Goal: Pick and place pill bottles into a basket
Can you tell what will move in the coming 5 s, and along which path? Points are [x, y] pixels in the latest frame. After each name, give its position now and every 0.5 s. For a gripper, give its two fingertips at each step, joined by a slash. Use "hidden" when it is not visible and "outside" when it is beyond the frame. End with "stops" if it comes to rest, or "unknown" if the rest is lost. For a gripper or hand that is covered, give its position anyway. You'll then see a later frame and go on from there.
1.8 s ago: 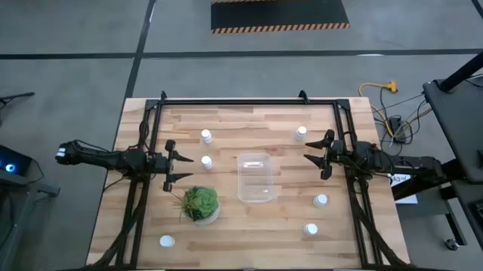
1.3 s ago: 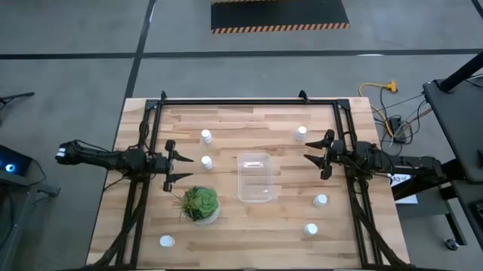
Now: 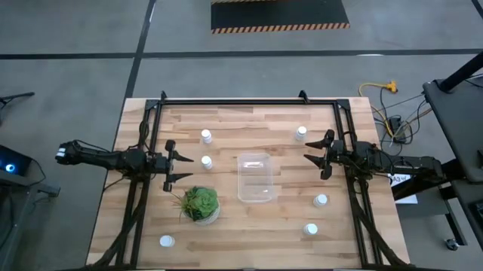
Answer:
robot's right gripper: [303, 154]/[305, 145] [303, 154]/[305, 145] [312, 137]/[309, 137] [397, 104]/[384, 99] [424, 68]/[421, 60] [382, 49]/[390, 37] [372, 37]/[383, 30] [344, 69]/[354, 66] [319, 88]/[328, 85] [324, 102]/[333, 99] [320, 100]/[329, 97]

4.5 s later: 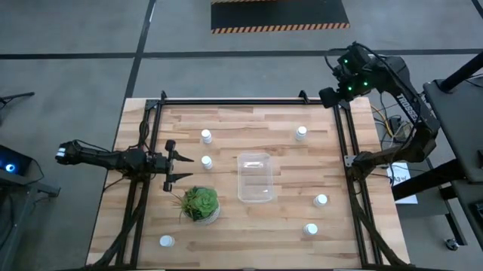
robot's right gripper: [324, 102]/[333, 99] [320, 100]/[329, 97] [309, 105]/[320, 101] [301, 112]/[315, 105] [298, 127]/[310, 119] [295, 134]/[306, 126] [294, 137]/[305, 130] [294, 134]/[302, 129] [297, 135]/[303, 131] [299, 136]/[303, 132] [292, 135]/[295, 129]

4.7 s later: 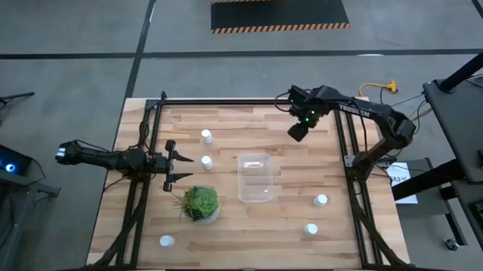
white pill bottle: hidden hidden [273, 156] hidden hidden hidden hidden hidden [266, 164] stops
robot's right gripper: [298, 133]/[302, 129] [287, 142]/[289, 135] [271, 159]/[272, 152] [264, 163]/[265, 156] [263, 166]/[264, 159] [266, 167]/[267, 160] [267, 167]/[268, 159] [266, 164]/[267, 155] [275, 166]/[279, 153] [303, 185]/[303, 167] [325, 204]/[319, 185]

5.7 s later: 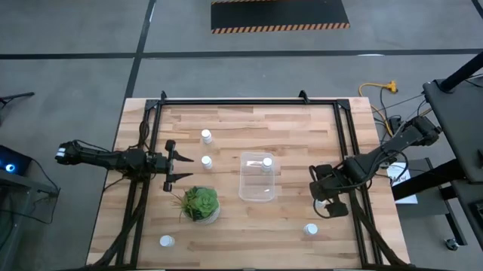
white pill bottle: [320, 201] [320, 201] [320, 201] [318, 198] [314, 192] [309, 186] [285, 181] [266, 180] stops
robot's right gripper: [324, 208]/[318, 190] [323, 209]/[317, 191] [321, 208]/[317, 193] [321, 204]/[318, 195] [318, 205]/[315, 198] [314, 192]/[313, 185] [289, 182]/[288, 175] [268, 179]/[267, 171] [264, 181]/[263, 174] [266, 182]/[265, 175] [269, 184]/[267, 175]

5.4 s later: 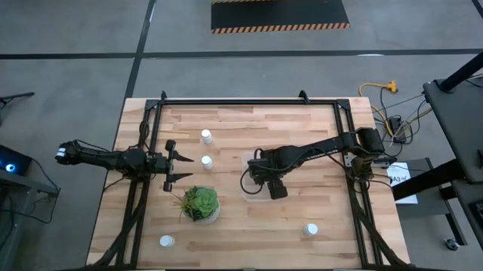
robot's right gripper: [269, 184]/[267, 174] [267, 183]/[264, 174] [269, 182]/[267, 172] [278, 184]/[277, 170] [291, 196]/[290, 178] [301, 217]/[302, 198] [299, 221]/[312, 210] [305, 234]/[321, 226] [302, 239]/[317, 230] [306, 234]/[321, 225] [305, 234]/[319, 226]

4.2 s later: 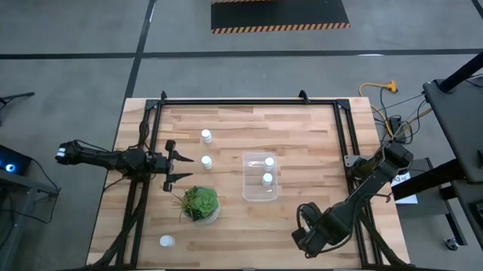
robot's right gripper: [305, 236]/[320, 228] [305, 235]/[319, 226] [306, 234]/[318, 227] [307, 231]/[313, 227] [304, 232]/[310, 228] [295, 229]/[300, 223] [292, 224]/[297, 218] [287, 215]/[292, 209] [284, 206]/[289, 199] [281, 197]/[285, 190] [279, 188]/[280, 180]

